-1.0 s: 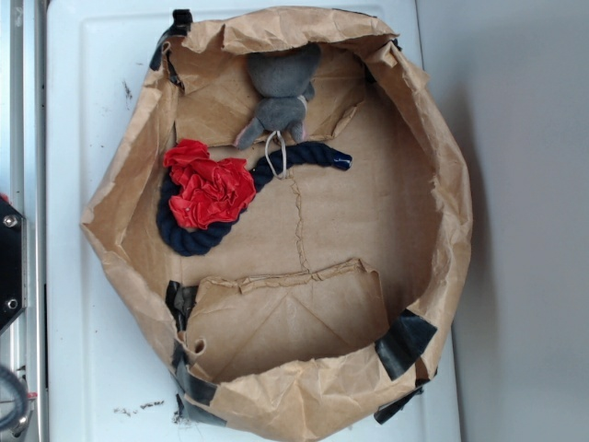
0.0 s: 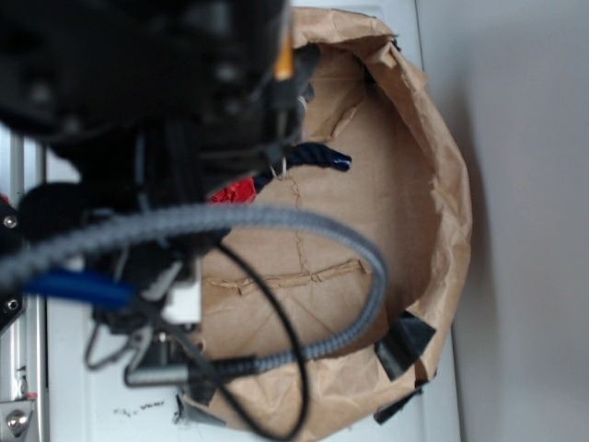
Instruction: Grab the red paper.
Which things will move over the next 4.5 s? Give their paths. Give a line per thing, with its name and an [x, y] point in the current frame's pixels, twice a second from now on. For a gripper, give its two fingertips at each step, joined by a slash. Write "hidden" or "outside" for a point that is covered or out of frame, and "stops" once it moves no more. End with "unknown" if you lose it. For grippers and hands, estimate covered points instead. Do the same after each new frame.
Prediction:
crumpled red paper: [208, 186] [208, 186] [208, 186] [208, 186] [208, 186] [208, 186] [206, 188] [204, 186] [187, 182] [155, 181]
black robot gripper: [138, 189]/[262, 180] [160, 168]/[267, 163] [183, 152]/[272, 154] [193, 152]/[274, 158] [195, 152]/[273, 162] [196, 156]/[271, 171] [189, 169]/[258, 195] [194, 176]/[231, 190] [169, 170]/[206, 185] [136, 168]/[173, 182]

